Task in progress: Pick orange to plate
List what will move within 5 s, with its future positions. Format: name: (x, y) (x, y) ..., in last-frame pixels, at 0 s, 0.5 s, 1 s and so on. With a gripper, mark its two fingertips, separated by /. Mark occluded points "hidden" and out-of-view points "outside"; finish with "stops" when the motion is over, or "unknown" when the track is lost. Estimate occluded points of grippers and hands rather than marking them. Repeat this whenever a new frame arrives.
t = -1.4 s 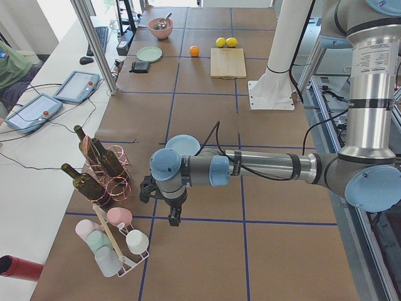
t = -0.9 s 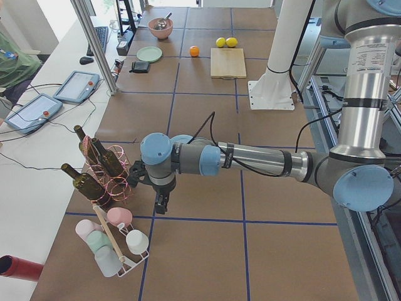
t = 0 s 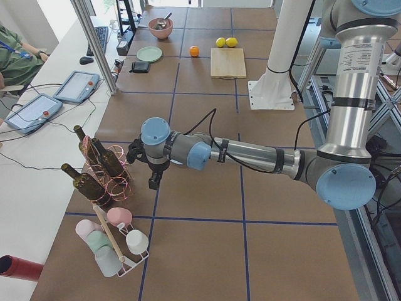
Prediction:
light blue plate: (182, 149) (182, 149) (182, 149) (182, 149) (182, 149) (183, 148) (181, 141) (172, 111) (171, 94) (179, 92) (186, 91)
left gripper: (152, 189)/(156, 184) (167, 181)/(170, 176) (181, 173)/(183, 168) (186, 171)/(187, 165) (186, 171)/(187, 166) (187, 167)/(188, 163) (187, 157)/(187, 154) (181, 123)/(180, 120) (181, 104)/(180, 101) (189, 102)/(187, 99) (195, 100)/(193, 97)
right gripper: outside outside (187, 6)/(188, 4) (187, 6)/(188, 5) (187, 6)/(188, 5) (187, 6)/(188, 5) (187, 6)/(187, 5) (187, 6)/(187, 5) (187, 8)/(187, 6) (186, 13)/(187, 11) (187, 19)/(187, 16)

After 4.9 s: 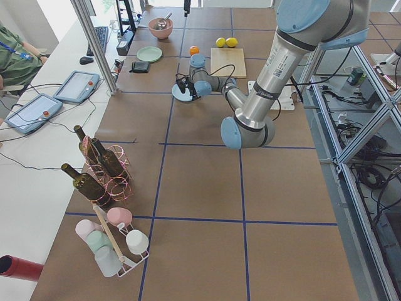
orange: (194, 51) (194, 51) (194, 51) (194, 51) (194, 51) (194, 51) (194, 51) hidden hidden hidden (187, 84)
left gripper: (195, 100)/(194, 97) (189, 101)/(188, 97) (183, 101)/(183, 98) (177, 102)/(179, 99) (177, 104)/(179, 101) (177, 105)/(179, 102) (177, 106)/(179, 103) (176, 112)/(178, 109) (174, 123)/(176, 119) (167, 143)/(169, 139) (156, 170)/(159, 166)
right gripper: (186, 17)/(187, 14) (190, 28)/(190, 25) (193, 39)/(194, 36) (196, 50)/(197, 46) (197, 53)/(197, 48) (196, 54)/(196, 49) (195, 53)/(195, 48) (193, 56)/(193, 51) (192, 60)/(192, 55) (190, 71)/(190, 65) (188, 85)/(188, 79)

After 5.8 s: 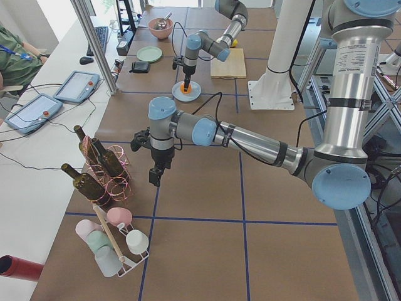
left gripper: (154, 186)/(157, 181) (154, 194)/(157, 189) (154, 201)/(157, 196) (163, 215)/(166, 210) (176, 233)/(180, 228) stops
right gripper: (185, 92)/(187, 85) (186, 64)/(187, 59) (187, 36)/(187, 33) outside outside outside outside outside outside outside outside

